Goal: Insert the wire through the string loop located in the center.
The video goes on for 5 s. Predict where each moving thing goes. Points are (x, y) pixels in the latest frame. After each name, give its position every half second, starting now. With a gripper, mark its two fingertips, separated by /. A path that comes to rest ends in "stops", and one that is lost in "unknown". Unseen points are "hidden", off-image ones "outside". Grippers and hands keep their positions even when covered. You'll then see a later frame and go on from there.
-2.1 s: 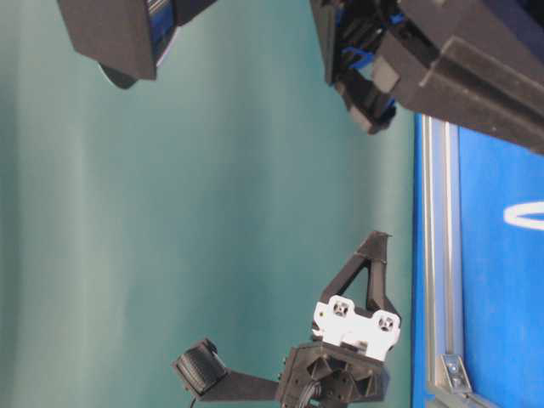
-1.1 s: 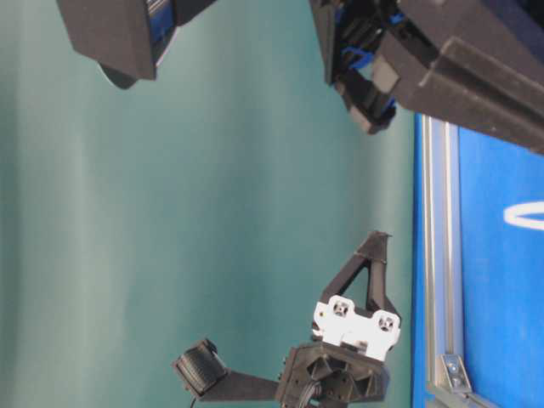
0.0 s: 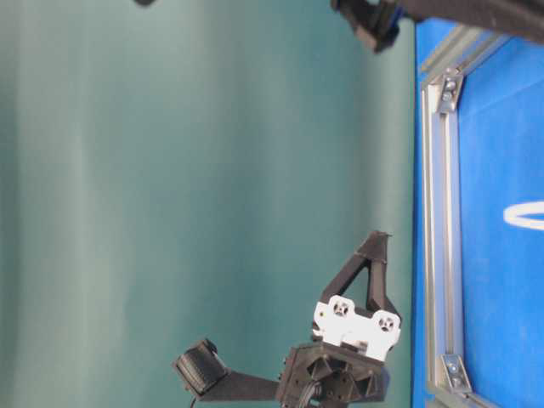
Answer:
black USB cable: hidden hidden hidden (522, 130) (517, 136) (518, 136) (518, 136) (518, 136) (519, 136) (527, 155) (536, 183)
right gripper: outside outside outside (518, 78)/(508, 89) (513, 82)/(502, 94) (514, 82)/(503, 93) (514, 82)/(504, 93) (514, 82)/(504, 93) (514, 82)/(504, 93) (525, 111)/(515, 122) (539, 163)/(528, 174)

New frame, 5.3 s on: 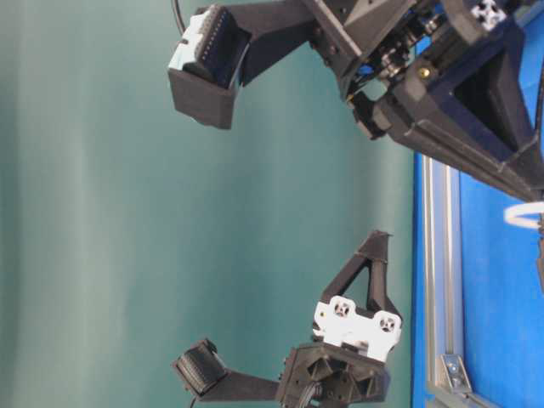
left gripper: (384, 232)/(381, 231) (399, 230)/(395, 229) (423, 239)/(418, 238) (447, 250)/(442, 248) (465, 253)/(453, 250) (485, 256)/(463, 252) (511, 276)/(496, 262) (537, 295)/(530, 271) (542, 299)/(537, 274) (542, 295)/(538, 273) (542, 285)/(540, 276)

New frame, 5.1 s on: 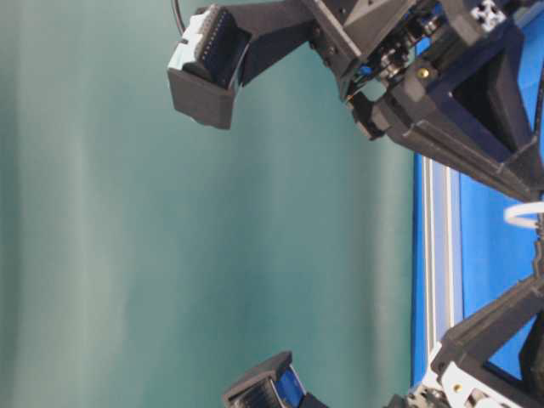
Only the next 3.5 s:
black USB cable: (539, 194) (539, 207) (537, 245) (535, 300) (533, 346) (534, 364) hidden hidden
right gripper: (542, 188)/(533, 199) (542, 174)/(517, 200) (542, 165)/(512, 200) (542, 160)/(514, 198) (542, 157)/(515, 196) (542, 158)/(512, 195) stops

